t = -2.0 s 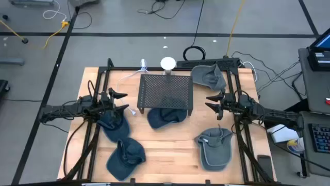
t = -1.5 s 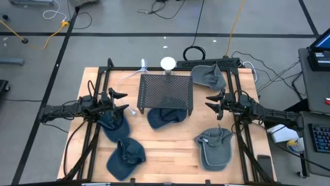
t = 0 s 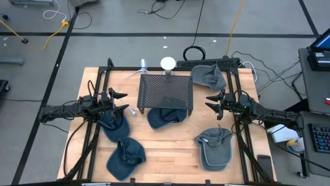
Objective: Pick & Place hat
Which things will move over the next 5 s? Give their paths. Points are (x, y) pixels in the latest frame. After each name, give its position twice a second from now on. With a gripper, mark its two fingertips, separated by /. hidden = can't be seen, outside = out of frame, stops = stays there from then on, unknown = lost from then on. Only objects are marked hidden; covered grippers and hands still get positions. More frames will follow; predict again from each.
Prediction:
robot's right gripper: (205, 104)/(206, 99) (206, 99)/(208, 95) (210, 85)/(212, 82) (210, 82)/(212, 78) (208, 83)/(211, 80) (211, 100)/(213, 97) (210, 102)/(214, 101) (213, 117)/(217, 115) (221, 139)/(225, 136) (231, 148)/(236, 146) (230, 144)/(235, 143)

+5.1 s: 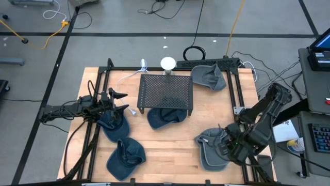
grey baseball cap: (216, 147) (216, 147) (215, 147) (214, 147) (213, 148) (212, 148) (212, 147) (207, 132) (207, 114) (196, 118) (183, 119)
robot's left gripper: (128, 96)/(129, 106) (128, 96)/(129, 106) (128, 96)/(129, 106) (128, 96)/(129, 106) (128, 96)/(129, 106) (128, 96)/(129, 106) (128, 96)/(129, 106) (128, 96)/(129, 106) (128, 96)/(129, 106) (128, 96)/(129, 106) (124, 91)/(122, 100)
robot's right gripper: (228, 144)/(234, 142) (228, 144)/(234, 141) (227, 145)/(234, 142) (225, 147)/(231, 145) (228, 149)/(228, 149) (229, 150)/(229, 149) (229, 147)/(229, 147) (219, 133)/(219, 133) (213, 117)/(213, 117) (204, 114)/(204, 114) (191, 112)/(191, 111)

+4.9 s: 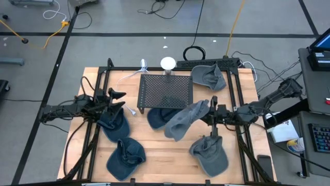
grey baseball cap: (186, 119) (175, 117) (164, 112) (158, 93) (160, 91) (161, 91) (161, 91) (159, 90) (147, 83) (138, 82) (142, 87)
robot's left gripper: (126, 94)/(125, 103) (120, 87)/(119, 95) (131, 82)/(128, 91) (142, 80)/(140, 91) (154, 84)/(155, 94) (159, 89)/(160, 98) (160, 93)/(160, 93) (153, 84)/(153, 84) (143, 75)/(144, 75) (137, 72)/(137, 72) (150, 80)/(151, 80)
robot's right gripper: (194, 114)/(194, 114) (182, 106)/(182, 106) (172, 98)/(172, 98) (171, 83)/(171, 82) (172, 83)/(172, 83) (173, 82)/(173, 82) (173, 83)/(173, 83) (177, 92)/(178, 88) (187, 104)/(188, 96) (202, 99)/(201, 91) (208, 97)/(207, 88)

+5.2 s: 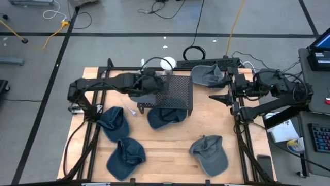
grey baseball cap: (145, 90) (152, 92) stops
robot's left gripper: (159, 83)/(160, 83) (167, 89)/(167, 89) (166, 86)/(169, 87) (164, 83)/(172, 85) (162, 79)/(170, 84) (156, 81)/(159, 88) (143, 77)/(142, 88) (131, 77)/(129, 89) (129, 80)/(128, 90) (134, 81)/(133, 92) (134, 82)/(133, 92)
robot's right gripper: (209, 96)/(208, 87) (209, 96)/(208, 87) (209, 96)/(208, 87) (209, 97)/(208, 88) (206, 97)/(206, 88) (201, 104)/(203, 95) (199, 113)/(201, 104) (199, 113)/(201, 104) (203, 102)/(206, 93) (206, 86)/(209, 79) (209, 82)/(211, 75)

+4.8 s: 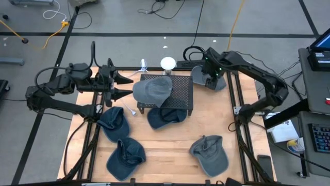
grey baseball cap: (209, 77) (209, 77) (209, 77) (209, 77) (209, 76) (212, 72) (217, 65) (215, 61) (207, 56) (201, 48) (189, 44)
robot's left gripper: (134, 82)/(133, 92) (134, 82)/(133, 92) (134, 82)/(133, 92) (134, 82)/(133, 92) (134, 82)/(133, 91) (134, 82)/(133, 91) (134, 81)/(134, 91) (134, 81)/(134, 90) (134, 81)/(134, 90) (134, 78)/(134, 89) (140, 68)/(144, 84)
robot's right gripper: (208, 83)/(211, 76) (204, 79)/(207, 72) (201, 82)/(204, 75) (202, 87)/(204, 80) (205, 84)/(206, 82) (208, 82)/(208, 81) (215, 69)/(215, 69) (214, 63)/(214, 63) (211, 54)/(211, 54) (214, 45)/(214, 45) (201, 41)/(201, 41)

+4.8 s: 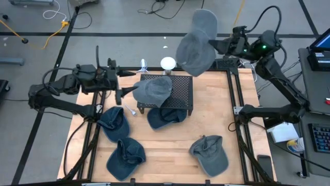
grey baseball cap: (197, 44) (177, 44) (170, 49) (163, 54) (162, 58) (159, 60) (158, 61) (156, 61) (139, 61) (121, 61) (127, 60)
robot's left gripper: (137, 73)/(140, 86) (142, 62)/(148, 80) (145, 62)/(152, 78) (151, 63)/(157, 77) (154, 67)/(159, 79) (156, 73)/(159, 83) (158, 77)/(158, 78) (145, 64)/(145, 64) (126, 53)/(126, 53) (116, 44)/(116, 44) (117, 40)/(118, 41)
robot's right gripper: (209, 42)/(208, 42) (189, 41)/(189, 41) (175, 49)/(175, 49) (173, 53)/(173, 53) (172, 55)/(171, 55) (169, 56)/(169, 56) (168, 57)/(168, 57) (169, 53)/(168, 54) (171, 71)/(170, 72) (174, 81)/(173, 82) (184, 63)/(182, 62)

